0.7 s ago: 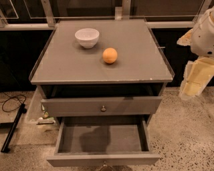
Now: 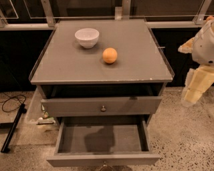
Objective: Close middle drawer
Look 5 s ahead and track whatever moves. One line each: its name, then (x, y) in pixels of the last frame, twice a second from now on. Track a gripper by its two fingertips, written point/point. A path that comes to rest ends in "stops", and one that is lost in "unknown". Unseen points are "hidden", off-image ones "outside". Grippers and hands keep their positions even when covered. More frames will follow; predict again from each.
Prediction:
robot gripper: (179, 50)/(187, 104) (179, 74)/(187, 126) (176, 100)/(181, 137) (172, 122)/(174, 141) (169, 129)/(169, 136) (162, 137)/(162, 143) (155, 145)/(154, 151) (150, 148)/(150, 152) (149, 154)/(149, 158) (146, 161)/(146, 164) (139, 162)/(139, 165)

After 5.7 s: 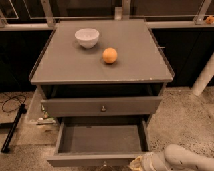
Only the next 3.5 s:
gray wooden drawer: (103, 141) (103, 141) (103, 141) (103, 138) (103, 133) (103, 127) (103, 126) (103, 125)
robot gripper: (130, 164)/(129, 167) (130, 164)/(129, 167) (130, 164)/(129, 167) (131, 156)/(134, 170) (127, 147)/(129, 163) (120, 136)/(121, 152) (118, 133)/(118, 148) (120, 128)/(120, 154)

